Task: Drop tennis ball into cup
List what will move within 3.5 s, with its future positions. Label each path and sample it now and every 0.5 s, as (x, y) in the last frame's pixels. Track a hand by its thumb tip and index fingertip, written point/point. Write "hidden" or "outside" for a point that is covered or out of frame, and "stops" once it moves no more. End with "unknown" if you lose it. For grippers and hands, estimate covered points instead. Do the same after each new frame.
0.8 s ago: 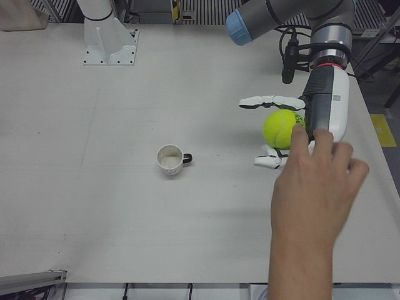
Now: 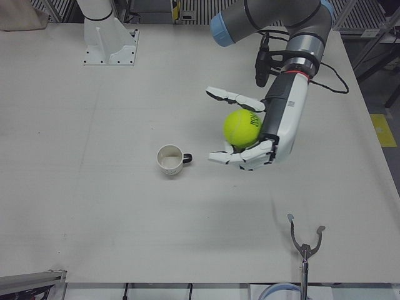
yellow tennis ball: (242, 129) (200, 131) (157, 132) (151, 134) (149, 136) (163, 151) (173, 160) (173, 160)
white robot hand: (207, 91)/(209, 157) (173, 95)/(168, 155) (140, 99)/(128, 152) (137, 101)/(125, 161) (138, 101)/(126, 171) (136, 103)/(128, 173) (152, 110)/(157, 188) (198, 129)/(238, 228)

